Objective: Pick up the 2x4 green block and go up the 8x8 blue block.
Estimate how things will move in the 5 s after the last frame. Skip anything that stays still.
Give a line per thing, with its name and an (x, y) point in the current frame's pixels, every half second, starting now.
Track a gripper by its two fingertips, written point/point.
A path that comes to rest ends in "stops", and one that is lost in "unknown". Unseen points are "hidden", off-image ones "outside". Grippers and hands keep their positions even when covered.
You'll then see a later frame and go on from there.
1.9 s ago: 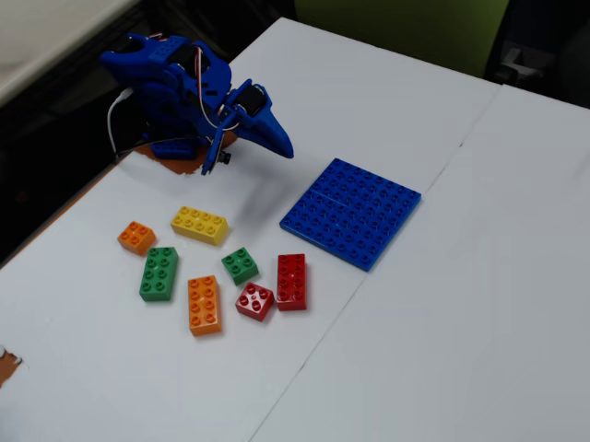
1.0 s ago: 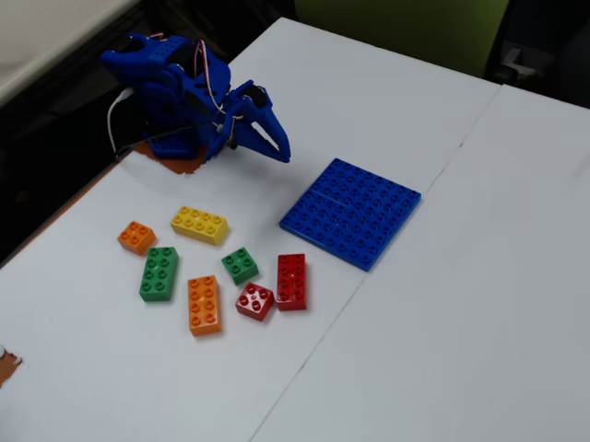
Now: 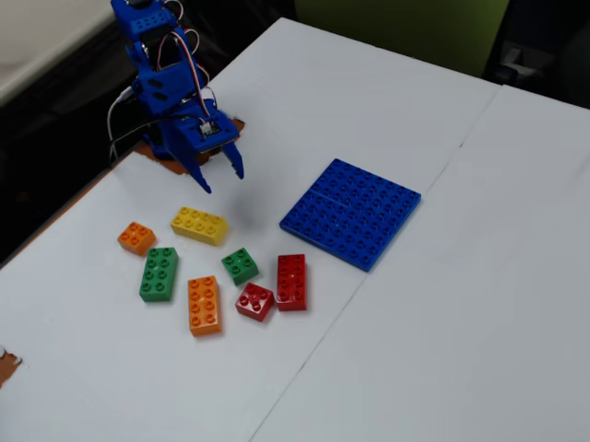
green 2x4 block: (159, 274) (159, 274) (159, 274) (159, 274) (165, 266) (185, 244) (255, 168) (316, 144) (350, 151) stops
blue gripper: (209, 192)/(242, 178) (162, 229)/(211, 212) (136, 253)/(189, 248) (139, 264)/(179, 266) (148, 262)/(183, 262) (169, 244)/(201, 239) (239, 176)/(267, 160) (303, 155)/(325, 135) (339, 162)/(357, 141) stops

